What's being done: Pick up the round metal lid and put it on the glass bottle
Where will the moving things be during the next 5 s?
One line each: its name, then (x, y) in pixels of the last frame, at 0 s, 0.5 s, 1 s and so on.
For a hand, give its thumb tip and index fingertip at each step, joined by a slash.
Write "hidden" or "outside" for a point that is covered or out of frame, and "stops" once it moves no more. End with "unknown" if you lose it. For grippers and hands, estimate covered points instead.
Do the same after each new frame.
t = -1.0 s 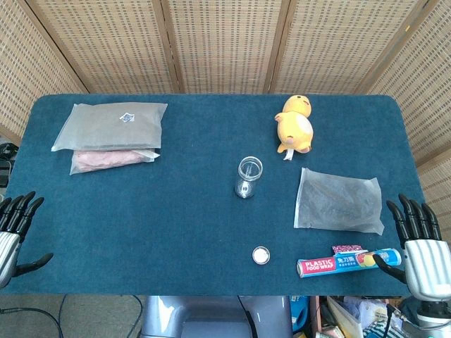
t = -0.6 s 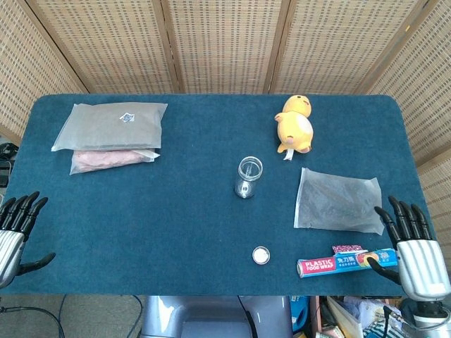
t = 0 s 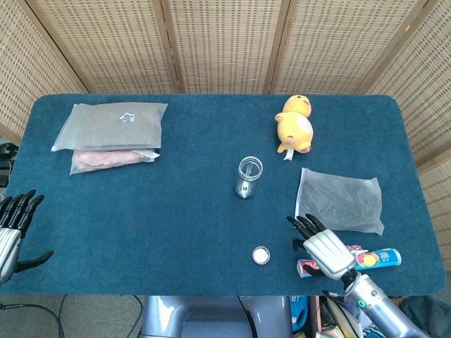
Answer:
round metal lid: (261, 255) (261, 255) (261, 255) (261, 255) (260, 255) (269, 251) (294, 223) (292, 178) (262, 159) (252, 164) (251, 167)
left robot hand: (53, 252)/(44, 196) (56, 253)/(49, 197) (56, 252)/(49, 196) (55, 251)/(48, 196) (54, 251)/(47, 195) (55, 251)/(47, 196) (54, 251)/(46, 196) (50, 247)/(40, 192) (45, 243)/(31, 187) (43, 242)/(29, 186) (42, 241)/(28, 186)
right robot hand: (304, 266)/(295, 250) (274, 261)/(268, 249) (264, 261)/(259, 252) (262, 261)/(257, 252) (260, 261)/(256, 252) (270, 256)/(267, 247) (296, 226)/(293, 217) (294, 181)/(292, 172) (264, 161)/(262, 153) (253, 165)/(251, 157) (253, 172)/(247, 154)

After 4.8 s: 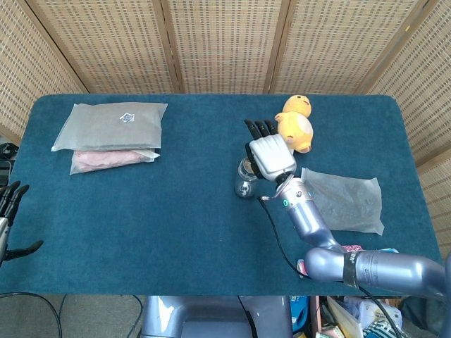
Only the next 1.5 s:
right robot hand: (253, 168)/(251, 159) (253, 178)/(240, 146) (255, 180)/(237, 130) (294, 193)/(279, 139)

